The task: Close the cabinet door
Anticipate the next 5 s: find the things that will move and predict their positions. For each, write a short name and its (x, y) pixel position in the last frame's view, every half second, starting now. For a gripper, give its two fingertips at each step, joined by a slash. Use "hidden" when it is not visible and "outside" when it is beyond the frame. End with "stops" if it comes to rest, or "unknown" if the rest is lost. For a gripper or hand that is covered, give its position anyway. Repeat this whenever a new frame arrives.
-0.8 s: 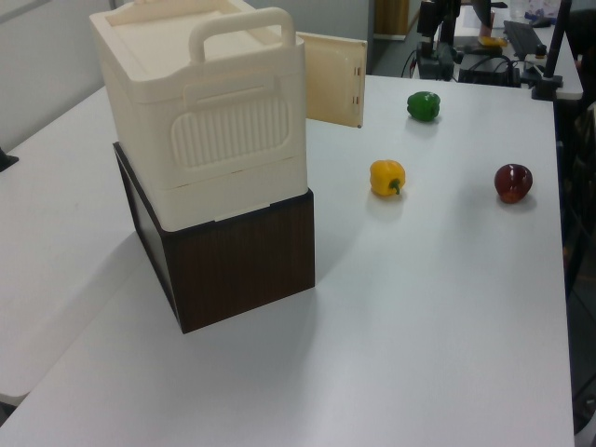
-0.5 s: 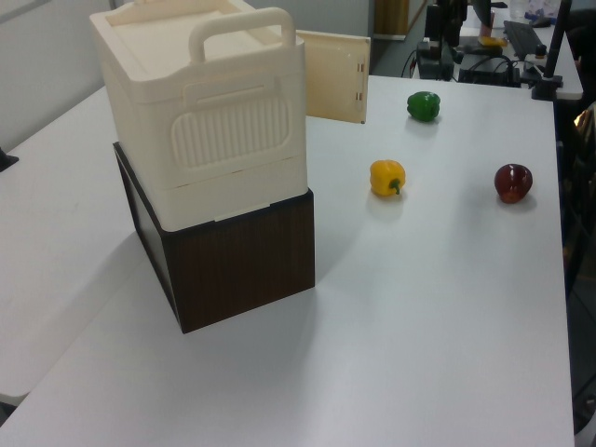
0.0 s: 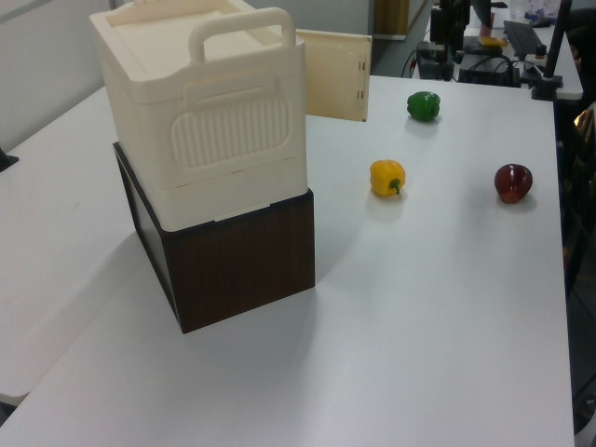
cream plastic cabinet door: (311, 72) (312, 71) (313, 69) (313, 68) (314, 67) (311, 71) (301, 78) (289, 84) (276, 86) stops
gripper: (460, 53)/(444, 64) (462, 65)/(458, 68) (460, 68)/(460, 68) (431, 59)/(431, 59) (381, 53)/(381, 53) (348, 70)/(348, 70) (336, 85)/(336, 85) (316, 99)/(316, 100) (295, 123)/(295, 123) (288, 114)/(288, 114) (308, 120)/(308, 121)

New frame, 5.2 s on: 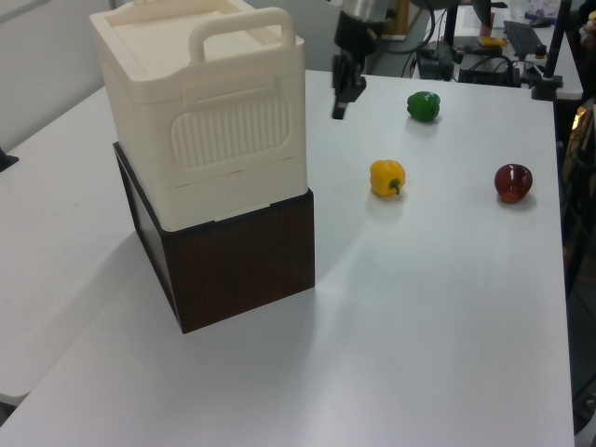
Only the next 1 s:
gripper: (338, 119)/(338, 119) (402, 82)/(402, 83) (443, 56)/(430, 66)

